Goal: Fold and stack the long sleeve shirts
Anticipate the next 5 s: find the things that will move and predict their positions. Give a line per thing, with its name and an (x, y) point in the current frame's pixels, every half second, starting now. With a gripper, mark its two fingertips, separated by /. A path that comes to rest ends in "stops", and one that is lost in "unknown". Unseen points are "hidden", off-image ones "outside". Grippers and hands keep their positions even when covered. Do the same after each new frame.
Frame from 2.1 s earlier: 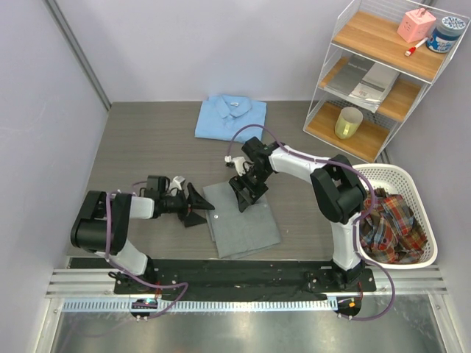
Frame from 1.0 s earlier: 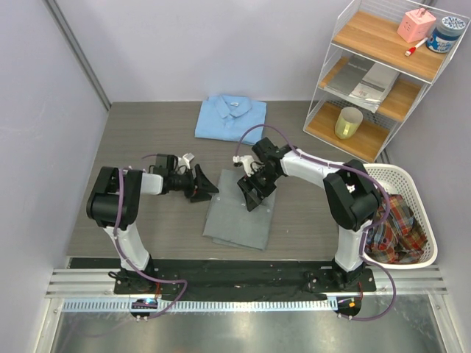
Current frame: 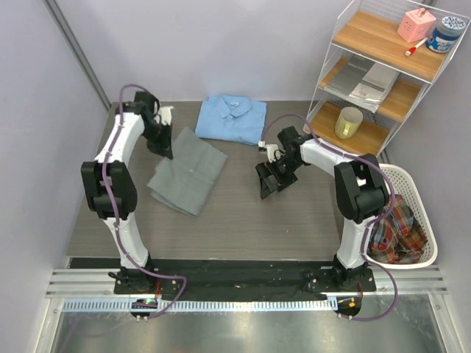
grey button-up shirt: (188, 171) (188, 184) (211, 204) (211, 204) (214, 207) (230, 209) (237, 205) (237, 206) (237, 203) stops
robot's left gripper: (172, 157)/(172, 157) (189, 178)/(190, 178) (238, 201)/(246, 206) (206, 176)/(208, 179) (229, 227)/(231, 229) (203, 156)/(211, 156) (186, 179)/(192, 179) (186, 194)/(189, 196) (192, 187)/(196, 189) (202, 173)/(207, 176) (205, 181)/(205, 181)
robot's right gripper: (262, 198)/(277, 191) (269, 198)/(285, 192) (277, 202)/(294, 199) (270, 196)/(278, 198) (275, 200)/(281, 204) (265, 203)/(274, 204) (273, 205)/(273, 205) (272, 198)/(272, 198) (258, 174)/(256, 169) (263, 168)/(266, 163) (262, 172)/(263, 172)

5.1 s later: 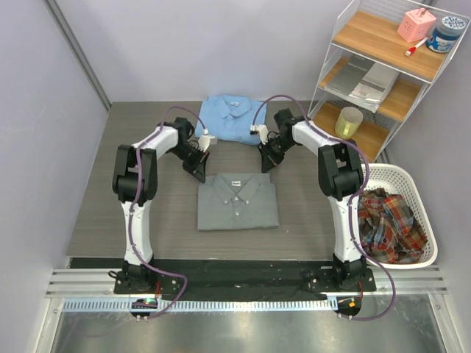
robot's left gripper: (204, 182)/(204, 182) (197, 185)/(202, 188) (223, 170)/(228, 175) (228, 182)/(229, 183) (225, 180)/(227, 181) (207, 177)/(212, 179) (208, 196)/(212, 193) (190, 184)/(200, 180) (189, 179)/(199, 183) (203, 187)/(208, 193) (204, 188)/(209, 192)
robot's right gripper: (263, 172)/(263, 172) (264, 183)/(267, 182) (257, 168)/(263, 166) (256, 177)/(257, 176) (258, 181)/(258, 181) (269, 167)/(269, 167) (255, 190)/(260, 194) (267, 173)/(279, 176) (269, 178)/(278, 170) (267, 181)/(271, 170) (262, 184)/(266, 178)

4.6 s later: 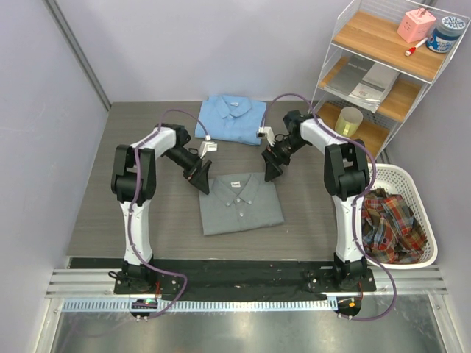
grey button-up shirt: (241, 203) (241, 207) (239, 214) (238, 216) (238, 216) (238, 216) (238, 216) (238, 216) (235, 207) (233, 176) (229, 142)
robot's left gripper: (204, 187)/(209, 193) (203, 190)/(208, 194) (203, 195)/(205, 197) (201, 197)/(203, 199) (183, 197)/(194, 195) (186, 197)/(201, 187) (191, 210)/(200, 202) (204, 209)/(209, 205) (206, 199)/(207, 199) (205, 165)/(205, 165) (205, 126)/(205, 126)
robot's right gripper: (265, 181)/(270, 171) (262, 187)/(266, 182) (265, 196)/(267, 195) (267, 198)/(268, 197) (276, 195)/(287, 198) (275, 199)/(290, 206) (267, 198)/(278, 203) (262, 201)/(270, 203) (265, 199)/(265, 200) (262, 165)/(262, 164) (257, 130)/(257, 130)

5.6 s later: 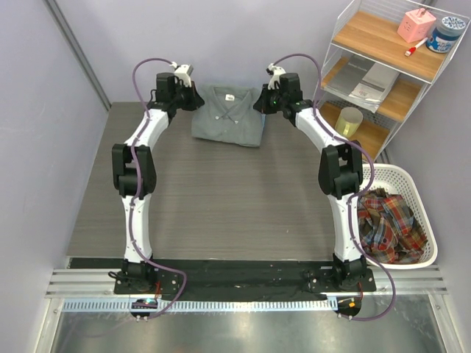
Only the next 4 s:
robot's left gripper: (203, 101)/(204, 101) (204, 102)/(204, 102) (205, 104)/(205, 104) (205, 105)/(211, 105) (196, 114)/(210, 112) (202, 128)/(213, 121) (206, 131)/(215, 122) (184, 118)/(199, 109) (154, 124)/(178, 123)
robot's right gripper: (254, 107)/(254, 107) (255, 110)/(255, 110) (257, 109)/(257, 109) (259, 108)/(265, 107) (259, 113)/(277, 114) (258, 118)/(275, 120) (260, 118)/(278, 119) (263, 110)/(281, 108) (284, 127)/(303, 121)

